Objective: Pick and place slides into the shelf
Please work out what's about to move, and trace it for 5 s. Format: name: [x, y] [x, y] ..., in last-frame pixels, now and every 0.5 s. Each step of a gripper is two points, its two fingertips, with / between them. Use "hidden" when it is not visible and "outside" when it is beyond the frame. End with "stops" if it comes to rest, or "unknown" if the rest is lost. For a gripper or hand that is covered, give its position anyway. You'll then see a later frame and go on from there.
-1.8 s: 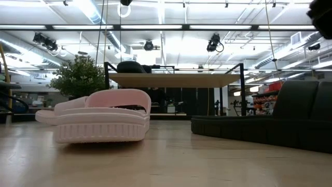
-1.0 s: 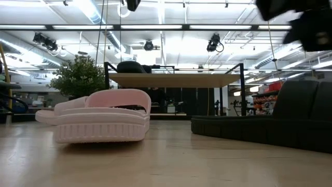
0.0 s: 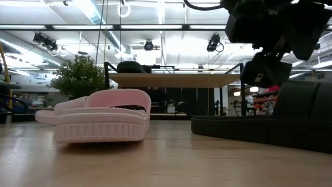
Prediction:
black slide sandal: [285, 123] [286, 121] [286, 122] [288, 122] [294, 113] [279, 29] [205, 11] [189, 13] [175, 9] [166, 8] [166, 9]
robot's right gripper: [301, 59]/[281, 85] [311, 53]/[282, 86] [316, 66]/[281, 97] outside/[323, 99] outside [269, 9]/[268, 12] outside [185, 2]/[185, 3] outside outside outside

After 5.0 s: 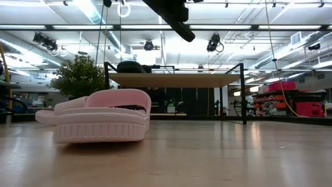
black slide sandal: [166, 9] [164, 9] [164, 10] [163, 12] [160, 14] [157, 13] [151, 10] [145, 7] [141, 5] [144, 10] [145, 7]
robot's left gripper: outside [140, 4]/outside [144, 6]/[146, 2] [143, 7]/[145, 2] [140, 6]/[143, 1] [140, 9]/[142, 5] [137, 9]/[137, 5] [138, 1]/outside outside [149, 3]/outside [149, 3]/outside
robot's right gripper: outside outside outside outside outside outside outside outside outside outside outside/[159, 1]

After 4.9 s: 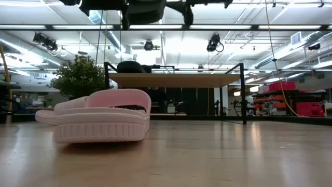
black slide sandal: [145, 7] [146, 8] [147, 10] [147, 10] [147, 10] [146, 11] [147, 15] [148, 15] [151, 19] [159, 31] [165, 37]
robot's left gripper: [149, 2]/outside [149, 2]/outside [149, 5]/outside [149, 3]/outside [149, 4]/outside [149, 4]/outside [149, 6]/outside [148, 3]/outside outside outside outside
robot's right gripper: outside/[162, 2] outside outside outside outside outside/[154, 2] outside/[154, 3] [154, 0]/[155, 4] [156, 3]/[156, 6] [166, 16]/[167, 19] [175, 27]/[176, 30]

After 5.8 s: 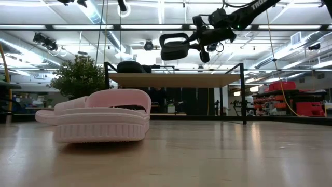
black slide sandal: [175, 48] [168, 52] [163, 60] [165, 66] [164, 68] [162, 69] stops
robot's right gripper: [180, 43]/[181, 45] [173, 50]/[174, 53] [169, 58]/[169, 61] [170, 66]/[171, 68] [169, 71]/[170, 73] [167, 75]/[168, 77] [167, 77]/[169, 81] stops

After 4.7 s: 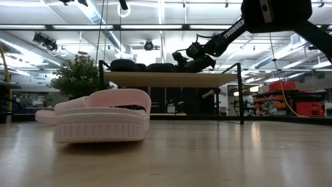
robot's right gripper: [165, 78]/[168, 82] [165, 78]/[167, 83] [164, 78]/[167, 83] [164, 79]/[166, 84] [164, 79]/[166, 84] [163, 79]/[166, 84] [162, 77]/[167, 85] [162, 75]/[167, 85] [167, 70]/[172, 80] [185, 55]/[191, 64] [207, 30]/[212, 40]

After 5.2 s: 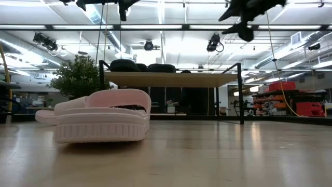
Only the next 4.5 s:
robot's left gripper: outside outside outside outside [92, 10]/[91, 10] [79, 52]/[79, 51] [63, 77]/[65, 75] [62, 91]/[70, 85] [66, 99]/[78, 92] [66, 102]/[79, 94]
robot's right gripper: [218, 21]/[221, 34] [233, 1]/[232, 14] [223, 6]/[223, 6] [219, 1]/[219, 1] [207, 2]/[207, 3] [208, 2]/[208, 2] [207, 1]/[208, 2] outside outside outside

